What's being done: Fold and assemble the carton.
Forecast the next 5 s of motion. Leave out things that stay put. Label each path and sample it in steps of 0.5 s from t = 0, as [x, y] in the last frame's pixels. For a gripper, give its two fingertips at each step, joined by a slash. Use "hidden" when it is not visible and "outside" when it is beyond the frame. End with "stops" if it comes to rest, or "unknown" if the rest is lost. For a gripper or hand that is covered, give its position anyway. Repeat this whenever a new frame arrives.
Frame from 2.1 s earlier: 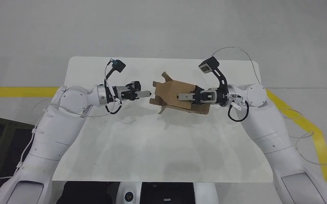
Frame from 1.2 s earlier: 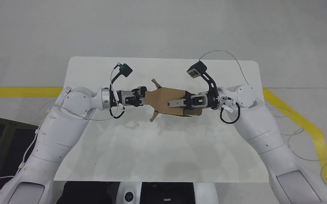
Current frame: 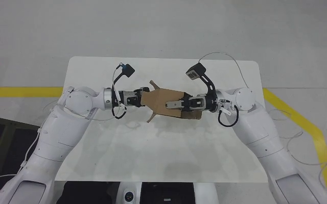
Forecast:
brown cardboard carton: [170, 104] [176, 94] [176, 90] [172, 96] [170, 97] [171, 97] [169, 106] [169, 103] [168, 101] [167, 101] [173, 97]
robot's left gripper: [150, 93]/[157, 103] [147, 91]/[154, 100] [149, 94]/[156, 105] [147, 90]/[153, 99] [149, 93]/[156, 103] [149, 92]/[155, 102] [140, 79]/[145, 83] [143, 83]/[148, 88] [147, 90]/[153, 99] [148, 91]/[153, 100] [141, 82]/[145, 90]
robot's right gripper: [165, 105]/[165, 105] [172, 94]/[172, 94] [171, 88]/[171, 88] [167, 95]/[167, 95] [165, 98]/[165, 98] [165, 97]/[165, 97] [163, 107]/[163, 107] [163, 104]/[162, 105] [162, 103]/[162, 103] [161, 104]/[161, 104] [167, 97]/[167, 97]

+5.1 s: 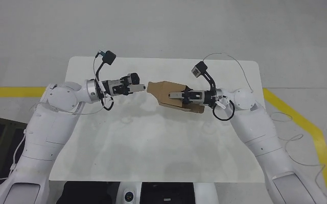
robot's left gripper: [139, 79]/[144, 88] [137, 78]/[149, 89] [138, 81]/[149, 89] [138, 79]/[147, 85] [141, 84]/[149, 89] [143, 87]/[151, 93] [146, 92]/[152, 99] [151, 95]/[155, 102] [153, 97]/[158, 105] [155, 98]/[159, 105] [157, 98]/[160, 104]
robot's right gripper: [168, 95]/[168, 95] [165, 96]/[165, 96] [165, 97]/[165, 97] [164, 98]/[164, 98] [162, 99]/[162, 99] [163, 99]/[163, 99] [163, 100]/[163, 100] [162, 101]/[162, 101] [163, 102]/[163, 102] [165, 102]/[164, 102] [167, 103]/[166, 104]

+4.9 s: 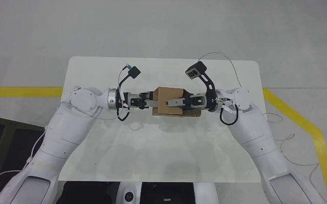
brown cardboard carton: [174, 103] [174, 103] [174, 103] [173, 104] [174, 104] [175, 105] [171, 107] [167, 108] [168, 110] stops
robot's left gripper: [156, 98]/[160, 105] [156, 96]/[160, 102] [156, 96]/[159, 102] [154, 94]/[157, 99] [149, 90]/[153, 95] [137, 84]/[139, 90] [144, 90]/[148, 100] [146, 92]/[150, 103] [147, 92]/[151, 103] [141, 87]/[145, 97] [139, 82]/[144, 107]
robot's right gripper: [166, 103]/[166, 103] [167, 104]/[167, 104] [165, 106]/[165, 106] [167, 105]/[166, 105] [166, 105]/[166, 105] [169, 105]/[169, 105] [162, 106]/[162, 106] [155, 108]/[154, 108] [153, 109]/[153, 109] [157, 108]/[157, 109] [157, 109]/[157, 109]

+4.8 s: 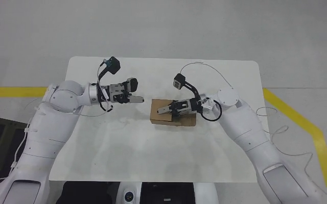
brown cardboard carton: [171, 113] [169, 109] [169, 108] [169, 110] [170, 111] [173, 112] [172, 112] [167, 111] [163, 111] stops
robot's left gripper: [137, 83]/[143, 101] [144, 83]/[150, 113] [146, 88]/[150, 119] [151, 92]/[153, 123] [153, 95]/[155, 125] [154, 95]/[157, 125] [156, 97]/[160, 127] [152, 93]/[157, 123] [149, 96]/[153, 125] [151, 97]/[154, 126] [153, 96]/[155, 126]
robot's right gripper: [157, 112]/[157, 112] [156, 107]/[156, 107] [153, 107]/[155, 108] [157, 106]/[159, 110] [159, 106]/[162, 111] [169, 106]/[170, 111] [180, 108]/[181, 111] [168, 106]/[169, 110] [159, 106]/[162, 111] [162, 110]/[165, 114] [173, 111]/[174, 113]

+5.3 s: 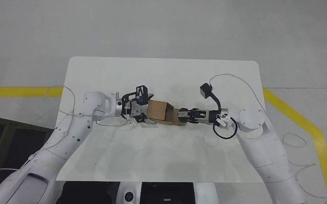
robot's right gripper: [177, 114]/[177, 114] [175, 119]/[175, 119] [169, 127]/[169, 127] [164, 120]/[164, 120] [159, 117]/[159, 118] [171, 119]/[171, 119] [172, 113]/[172, 113] [169, 119]/[169, 119] [165, 120]/[165, 120] [160, 118]/[160, 118] [158, 116]/[158, 116]

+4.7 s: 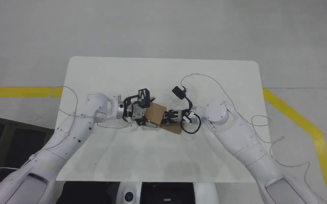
robot's right gripper: [158, 117]/[159, 117] [157, 116]/[157, 116] [161, 117]/[161, 117] [179, 121]/[180, 121] [181, 124]/[184, 126] [174, 121]/[177, 123] [163, 117]/[168, 119] [161, 114]/[165, 116] [160, 114]/[164, 117] [159, 114]/[162, 117] [162, 118]/[163, 119]

